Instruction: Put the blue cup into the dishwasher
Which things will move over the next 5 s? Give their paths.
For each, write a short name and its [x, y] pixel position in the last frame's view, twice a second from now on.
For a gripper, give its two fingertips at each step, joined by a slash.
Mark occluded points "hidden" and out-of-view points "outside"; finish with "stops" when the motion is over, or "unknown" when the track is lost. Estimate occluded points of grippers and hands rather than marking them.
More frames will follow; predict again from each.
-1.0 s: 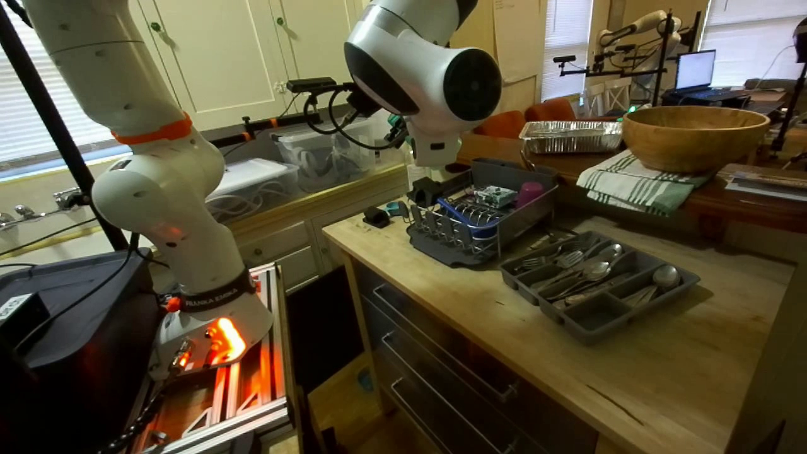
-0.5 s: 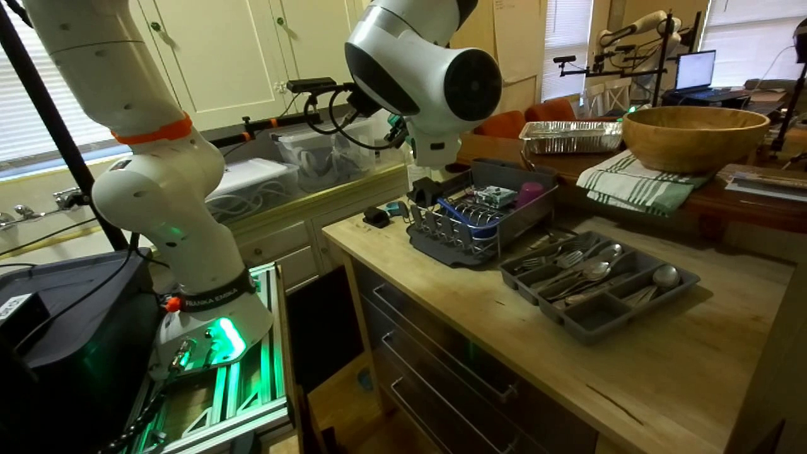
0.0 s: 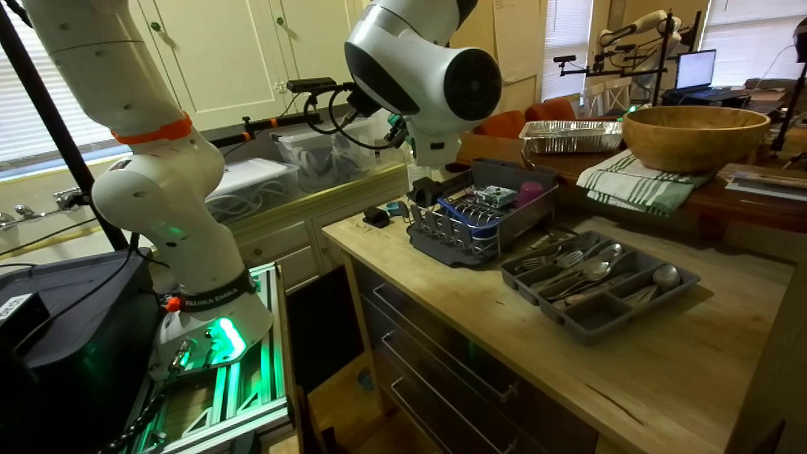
teal blue cup: [412, 135] [413, 135] [416, 134] [421, 136] [426, 139] [430, 142] [450, 150] [452, 152] [457, 165] [463, 185] [468, 194]
gripper: [394, 134]/[415, 108] [394, 134]/[415, 108] [397, 134]/[418, 109] [401, 138]/[421, 114] [397, 143]/[415, 121] [400, 143]/[419, 121] [424, 149]/[442, 126] [427, 152]/[442, 132] [432, 166]/[448, 147] [438, 182]/[455, 164] [445, 191]/[463, 175]

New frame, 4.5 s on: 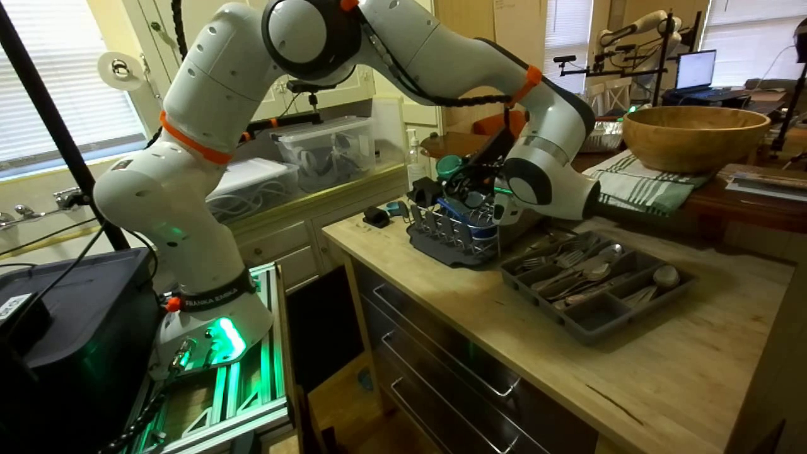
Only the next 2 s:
teal blue cup: [463, 184] [468, 194] [473, 203] [476, 209] [483, 209]
gripper: [438, 181]/[454, 163] [445, 191]/[462, 174] [447, 190]/[471, 174] [439, 177]/[462, 160] [423, 153]/[445, 135]

